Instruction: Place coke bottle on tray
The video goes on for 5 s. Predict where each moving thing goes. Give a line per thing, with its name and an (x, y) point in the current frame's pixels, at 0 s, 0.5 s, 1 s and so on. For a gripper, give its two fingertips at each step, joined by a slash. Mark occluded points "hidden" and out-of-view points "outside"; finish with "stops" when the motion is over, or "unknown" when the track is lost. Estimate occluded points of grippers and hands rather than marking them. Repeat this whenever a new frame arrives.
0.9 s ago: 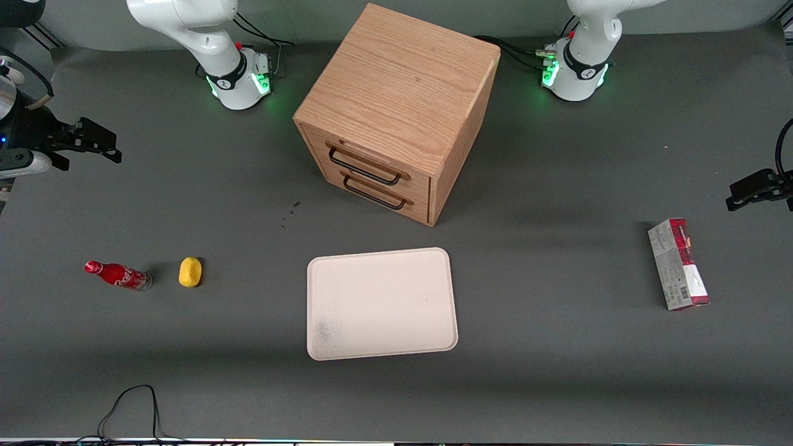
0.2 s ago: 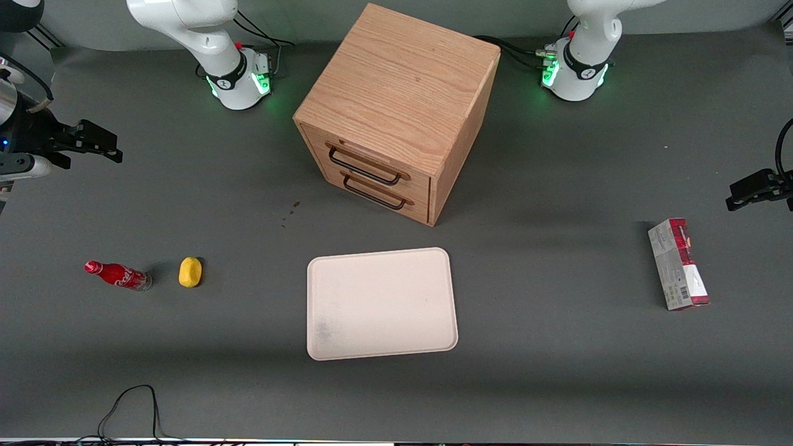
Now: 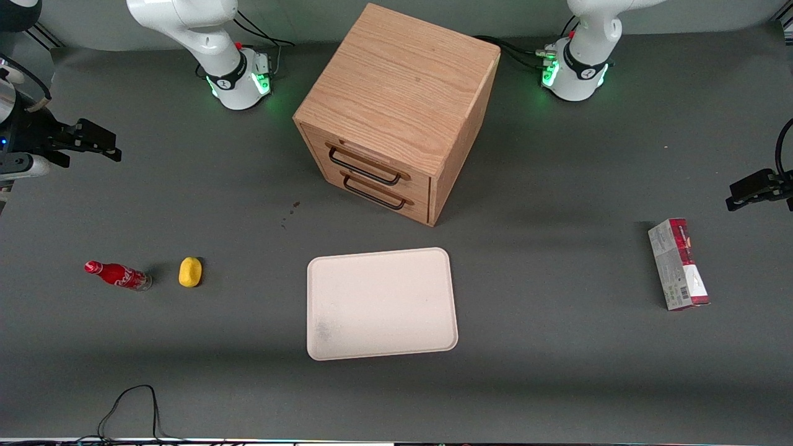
gripper: (72, 163)/(120, 158) (74, 161)/(121, 155) (55, 160)/(101, 158) outside/(36, 156) outside/(13, 174) outside/(47, 213) (33, 255)/(76, 251) (68, 270)/(105, 267) (75, 270)/(111, 267) (91, 270)/(104, 269) (93, 264)/(105, 263)

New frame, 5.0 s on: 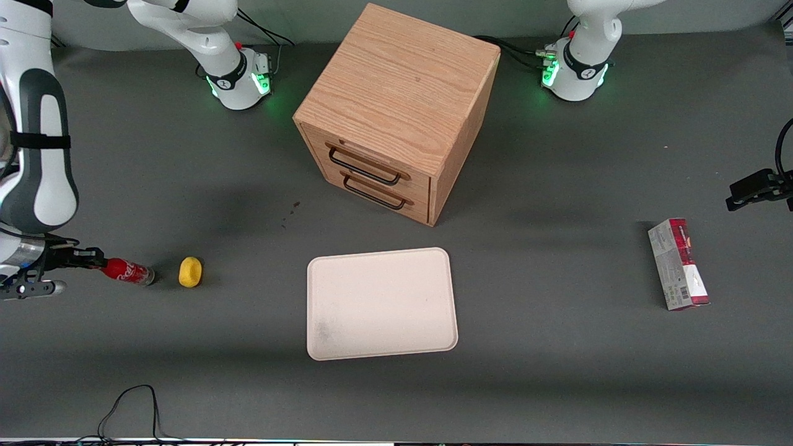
red coke bottle: (125, 270) (72, 224) (36, 188) (133, 236) (235, 289) (278, 316) (296, 324) (312, 331) stops
gripper: (93, 265)/(105, 264) (35, 220)/(49, 218) outside/(0, 172) (91, 217)/(108, 218) (206, 280)/(220, 284) (258, 310)/(270, 314) (283, 316)/(295, 321) (293, 318)/(305, 323) (297, 318)/(309, 323) (286, 315)/(319, 328) (274, 312)/(309, 327)

